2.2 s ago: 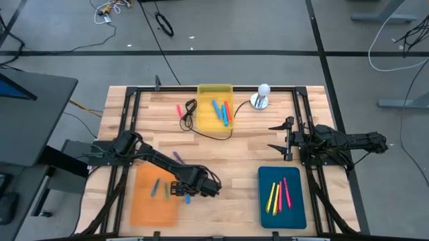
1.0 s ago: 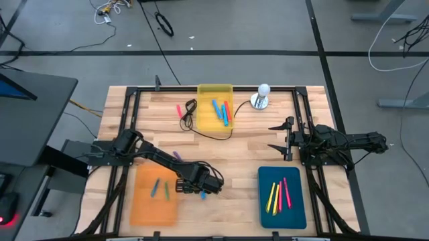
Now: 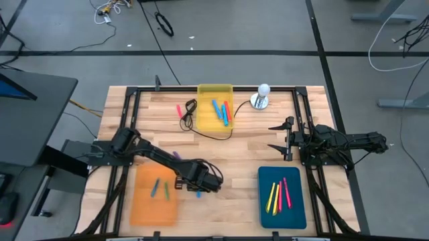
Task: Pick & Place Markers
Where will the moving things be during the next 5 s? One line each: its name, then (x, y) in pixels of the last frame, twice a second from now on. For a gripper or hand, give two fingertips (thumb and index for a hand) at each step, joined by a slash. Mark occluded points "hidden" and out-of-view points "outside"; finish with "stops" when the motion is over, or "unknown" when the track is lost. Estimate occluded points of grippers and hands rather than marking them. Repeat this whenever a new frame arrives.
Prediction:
blue marker: (198, 188) (194, 183) (184, 178) (184, 168) (185, 159) (188, 136) (196, 117) (205, 105) (206, 105) (208, 108) (206, 111)
human hand: outside outside outside outside outside outside outside outside (194, 233)/(181, 235) (201, 229)/(188, 230) (202, 226)/(189, 227)
robot's left gripper: (198, 189)/(200, 189) (193, 184)/(195, 185) (182, 179)/(185, 179) (176, 176)/(179, 177) (183, 160)/(185, 160) (186, 138)/(188, 138) (196, 118)/(198, 118) (204, 106)/(206, 105) (204, 106)/(206, 106) (206, 112)/(208, 112) (206, 115)/(208, 115)

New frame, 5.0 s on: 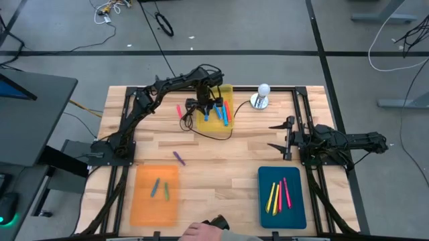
human hand: (202, 226)/(189, 227) (201, 226)/(188, 227) (200, 227)/(187, 229) (196, 232)/(184, 232) outside outside outside outside outside (155, 232)/(140, 235) (157, 230)/(143, 232)
robot's left gripper: (206, 115)/(208, 115) (204, 115)/(212, 114) (208, 109)/(218, 108) (205, 98)/(215, 98) (205, 96)/(215, 97) (201, 98)/(211, 97) (190, 100)/(200, 98) (173, 106)/(183, 103) (171, 108)/(181, 106) (172, 112)/(182, 109) (174, 114)/(183, 112)

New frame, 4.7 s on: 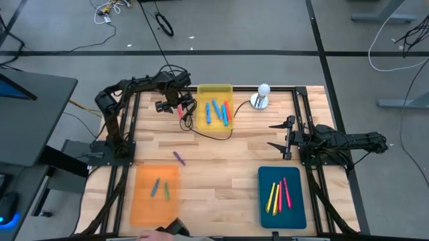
pink marker: (180, 112) (180, 112) (180, 112) (180, 112) (179, 111) (178, 110) (175, 102) (174, 99) (171, 118) (161, 142) (149, 165)
human hand: (155, 232)/(140, 235) (159, 228)/(145, 231) (163, 224)/(149, 227) (165, 223)/(151, 225) (161, 226)/(147, 229) (149, 237)/(136, 239) (139, 230)/(126, 232) (133, 226)/(119, 227) outside outside outside
robot's left gripper: (173, 113)/(182, 110) (171, 116)/(181, 114) (174, 116)/(183, 115) (179, 115)/(181, 115) (179, 114)/(180, 114) (178, 114)/(179, 113) (177, 102)/(178, 102) (172, 102)/(174, 103) (171, 122)/(172, 122) (160, 143)/(161, 143) (147, 166)/(148, 166)

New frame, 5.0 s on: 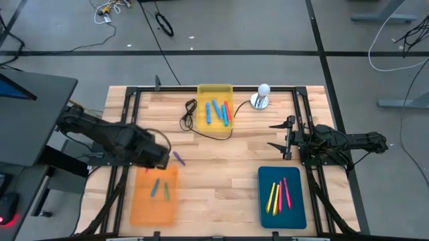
pink marker: (149, 165) hidden hidden hidden hidden hidden hidden (160, 191) stops
robot's left gripper: (147, 166)/(148, 166) (141, 175)/(143, 175) (149, 181)/(150, 182) (155, 189)/(157, 189) (158, 190)/(159, 190) (158, 195)/(159, 195) (155, 195)/(163, 196) (153, 192)/(165, 192) (155, 177)/(168, 177) (165, 161)/(177, 160) (166, 152)/(178, 150)

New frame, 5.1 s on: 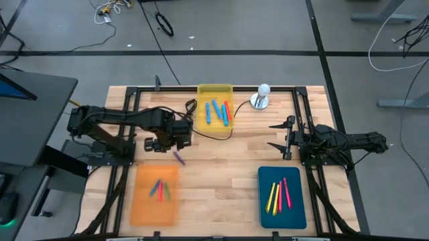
robot's left gripper: (166, 152)/(178, 150) (165, 153)/(176, 151) (174, 153)/(185, 151) (174, 157)/(184, 155) (175, 158)/(185, 155) (178, 158)/(186, 156) (182, 158)/(184, 157) (180, 155)/(182, 155) (181, 150)/(183, 150) (178, 147)/(180, 147) (176, 155)/(178, 155)

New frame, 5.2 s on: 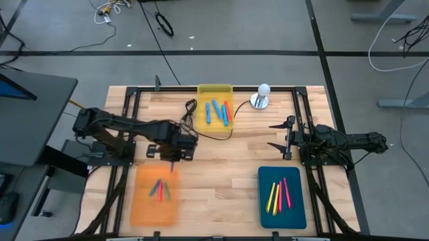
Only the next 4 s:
purple marker: (173, 163) (164, 175) (156, 187) (153, 193) (153, 197) (155, 201) stops
robot's left gripper: (172, 160)/(174, 161) (161, 175)/(163, 175) (153, 187)/(155, 187) (152, 190)/(154, 191) (151, 193)/(153, 194) (154, 199)/(156, 200) (154, 198)/(158, 199) (150, 196)/(163, 198) (149, 191)/(166, 195)

